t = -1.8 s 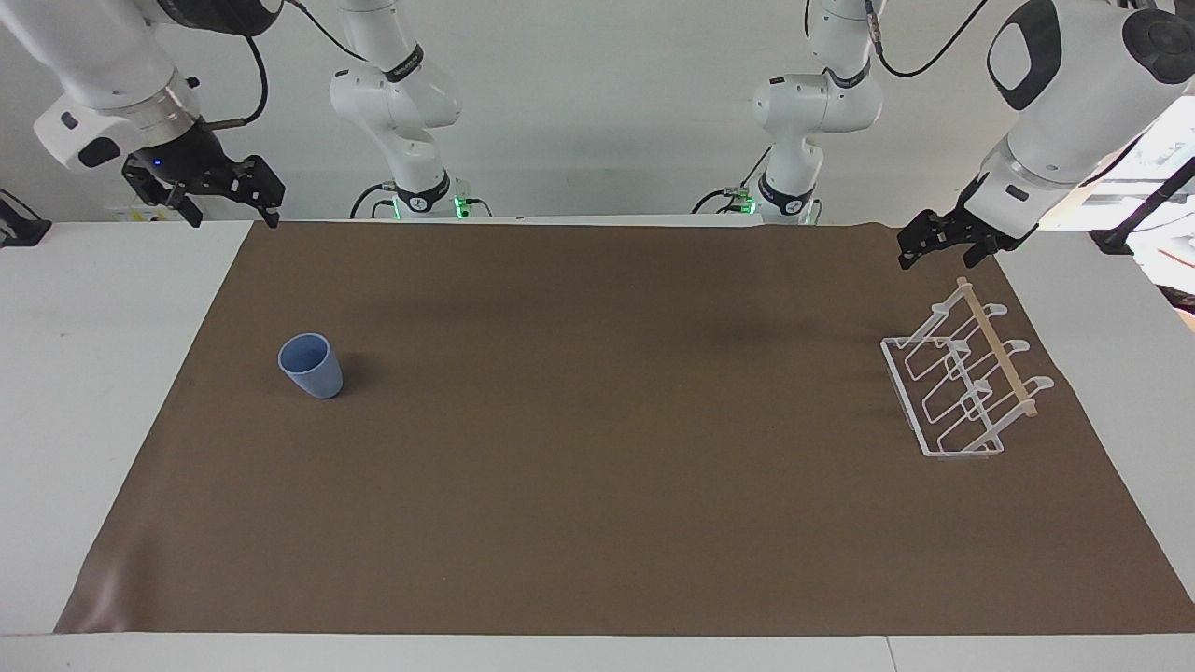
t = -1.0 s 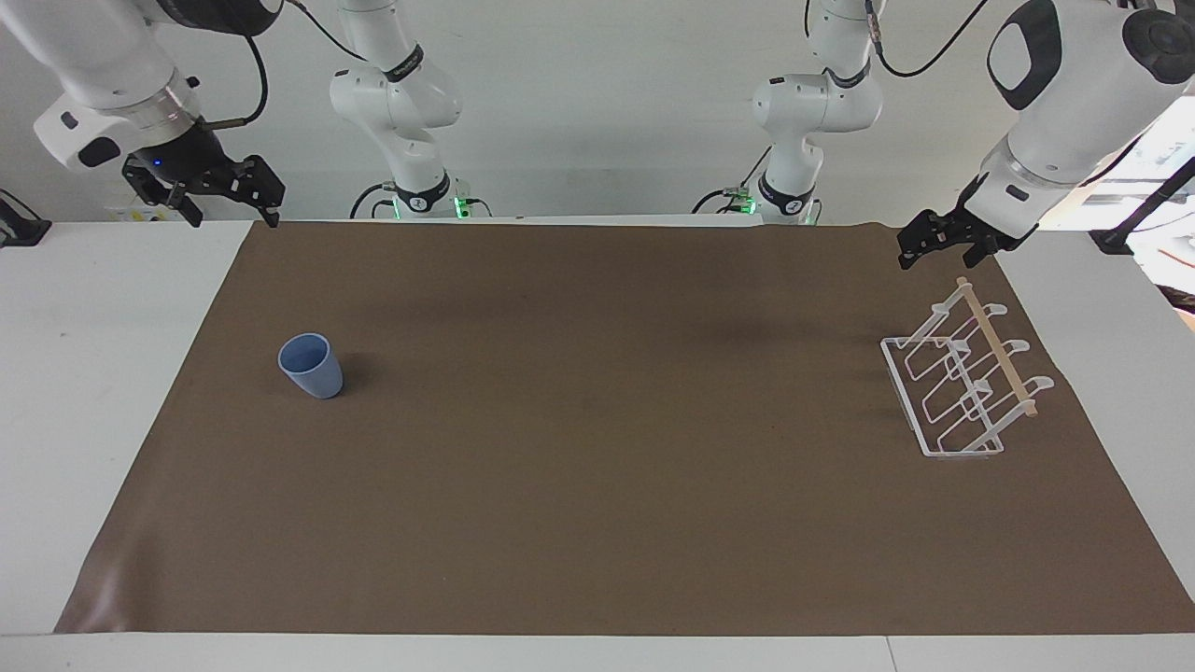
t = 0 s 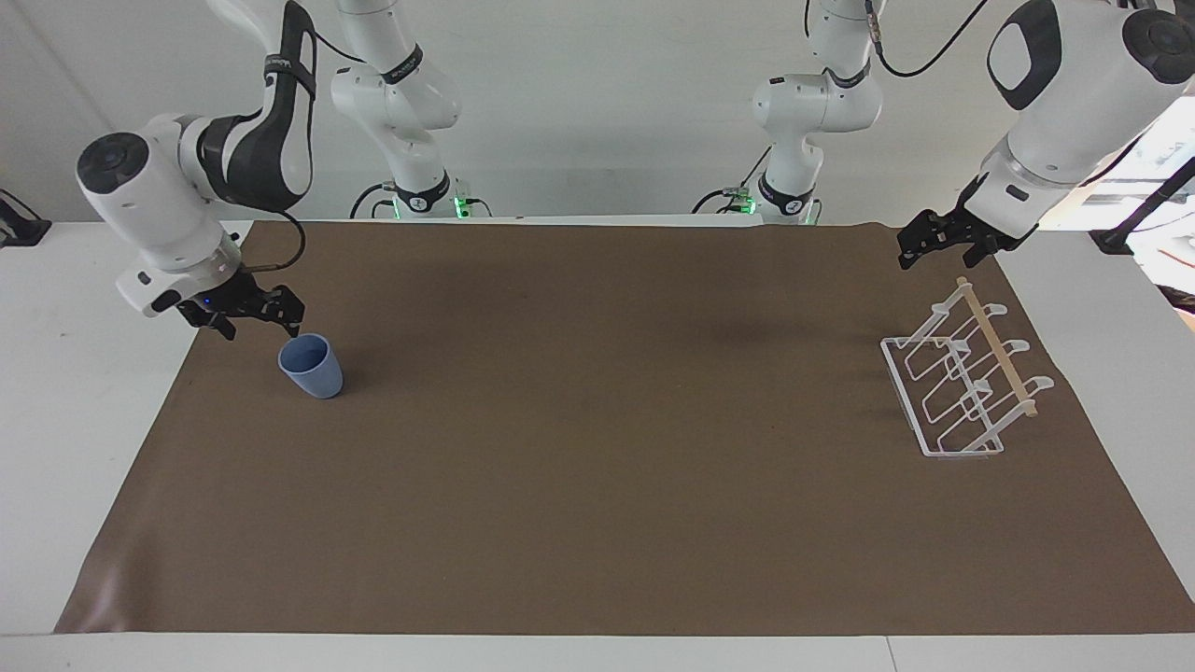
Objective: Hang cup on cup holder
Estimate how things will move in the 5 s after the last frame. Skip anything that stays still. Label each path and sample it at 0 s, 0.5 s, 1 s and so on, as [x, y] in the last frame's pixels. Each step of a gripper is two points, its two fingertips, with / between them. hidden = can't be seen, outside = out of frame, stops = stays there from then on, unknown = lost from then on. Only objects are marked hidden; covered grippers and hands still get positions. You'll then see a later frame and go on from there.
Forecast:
blue cup: [312, 366] [312, 366] [312, 366] [312, 366] [319, 355] [366, 326] [514, 291] [585, 281] [603, 277] stops
robot's left gripper: [907, 263]/[967, 261] [906, 263]/[966, 261] [907, 263]/[967, 260] [908, 261]/[968, 258] [908, 266]/[965, 255] [828, 285]/[852, 246] [742, 279]/[734, 230] [659, 265]/[656, 218] [629, 292]/[623, 245] [601, 306]/[598, 260] [602, 306]/[599, 261]
robot's right gripper: [235, 334]/[293, 332] [246, 354]/[302, 350] [258, 366]/[307, 363] [275, 368]/[302, 366] [290, 367]/[292, 367] [346, 332]/[348, 331] [492, 304]/[494, 303] [575, 290]/[577, 289] [585, 284]/[586, 284] stops

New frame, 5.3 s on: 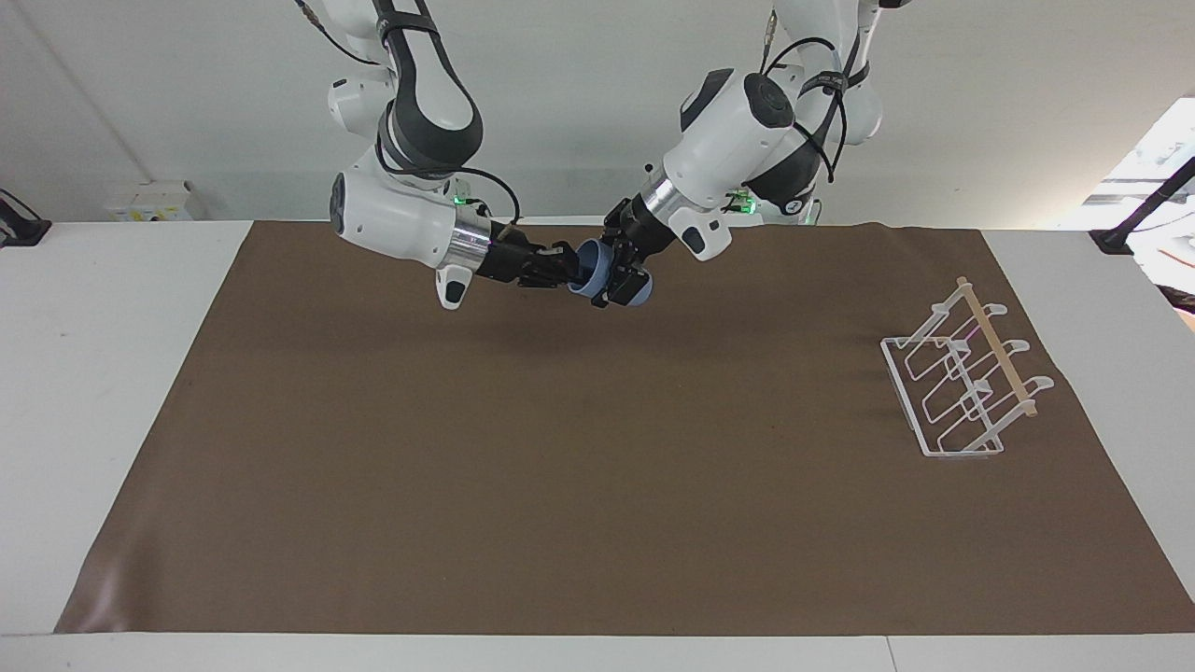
blue cup: [611, 274] [611, 273] [614, 274] [660, 287] [795, 321] [901, 365] [972, 376] [1002, 368] [1003, 368] [983, 380] [956, 401]
robot's left gripper: [598, 303]/[596, 258] [595, 300]/[593, 257] [593, 299]/[592, 261] [643, 314]/[642, 275] [779, 347]/[790, 308] [894, 395]/[908, 349] [980, 405]/[980, 355] [1010, 400]/[1003, 350] [1004, 401]/[997, 353] [999, 405]/[992, 356] [994, 405]/[984, 350]
robot's right gripper: [592, 281]/[594, 280] [591, 279]/[593, 278] [591, 279]/[593, 277] [545, 293]/[572, 277] [385, 318]/[434, 310] [251, 279]/[317, 285] [211, 246]/[279, 256] [219, 255]/[285, 265] [197, 248]/[262, 260] [210, 249]/[275, 259] [210, 248]/[273, 257]

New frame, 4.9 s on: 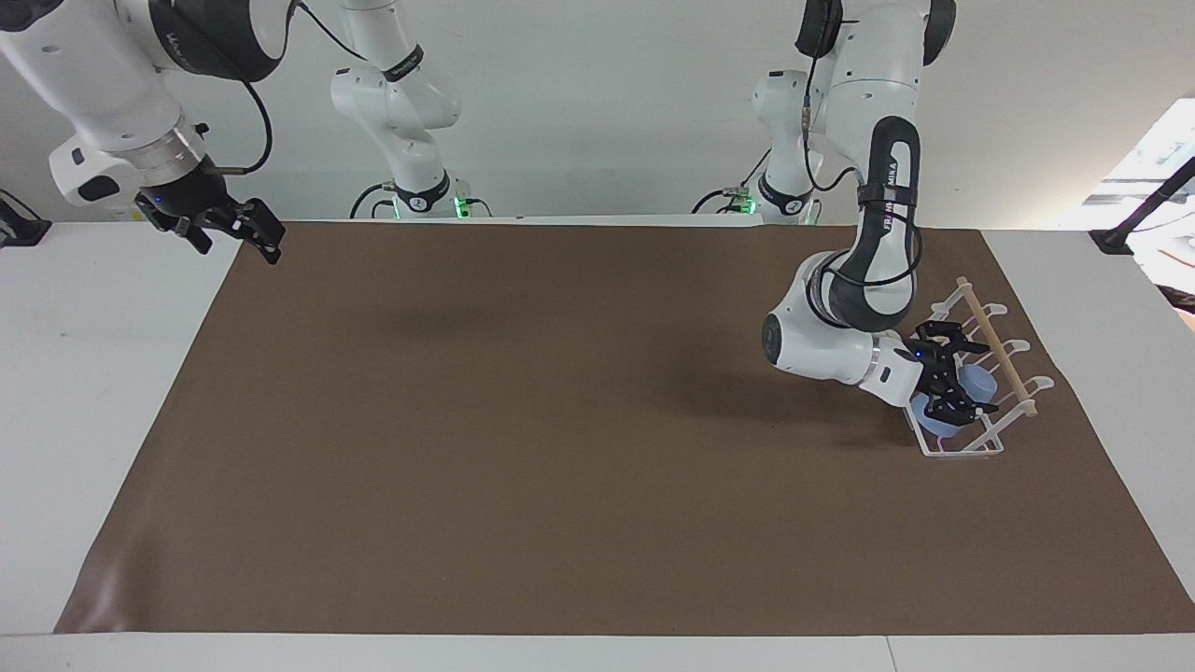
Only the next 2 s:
robot's left gripper: [995, 406]/[987, 352] [981, 378]/[970, 323] [955, 343]/[976, 288] [949, 309]/[996, 271] [913, 265]/[972, 254]

